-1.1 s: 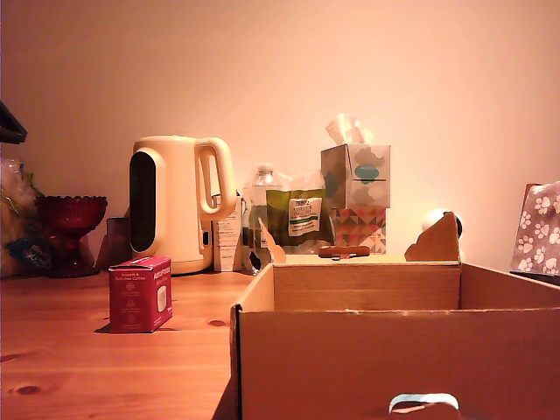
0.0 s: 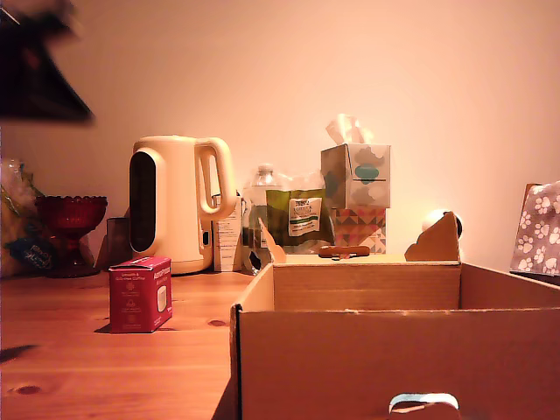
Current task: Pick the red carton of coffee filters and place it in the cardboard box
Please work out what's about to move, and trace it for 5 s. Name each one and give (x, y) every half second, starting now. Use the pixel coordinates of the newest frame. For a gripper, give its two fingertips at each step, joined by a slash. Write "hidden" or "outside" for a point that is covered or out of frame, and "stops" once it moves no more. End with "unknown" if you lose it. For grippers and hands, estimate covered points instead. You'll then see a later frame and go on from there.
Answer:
red carton of coffee filters: (140, 295) (140, 295) (140, 295) (138, 287) (132, 268) (120, 147) (209, 128) (311, 146) (352, 192) (364, 258) (374, 311)
black robot gripper: (93, 118)/(88, 121) (113, 173)/(116, 171) (132, 229)/(144, 220) (146, 263)/(154, 253) (149, 268)/(139, 261) (145, 152)/(134, 150) (234, 128)/(219, 131) (337, 145)/(319, 147) (381, 177)/(354, 178) (398, 220)/(360, 220) (399, 228)/(356, 227)

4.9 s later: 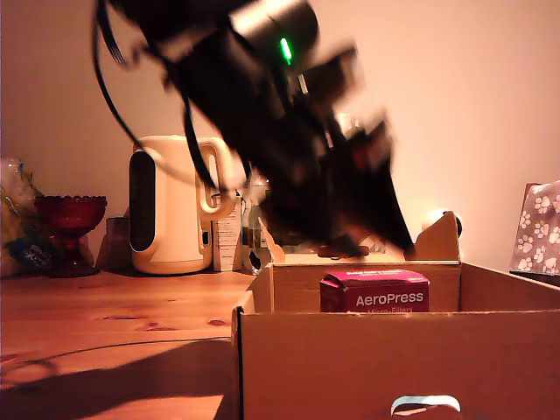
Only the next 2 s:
black robot gripper: (412, 254)/(364, 254) (345, 124)/(323, 121) (183, 129)/(173, 132) (78, 129)/(72, 131) outside

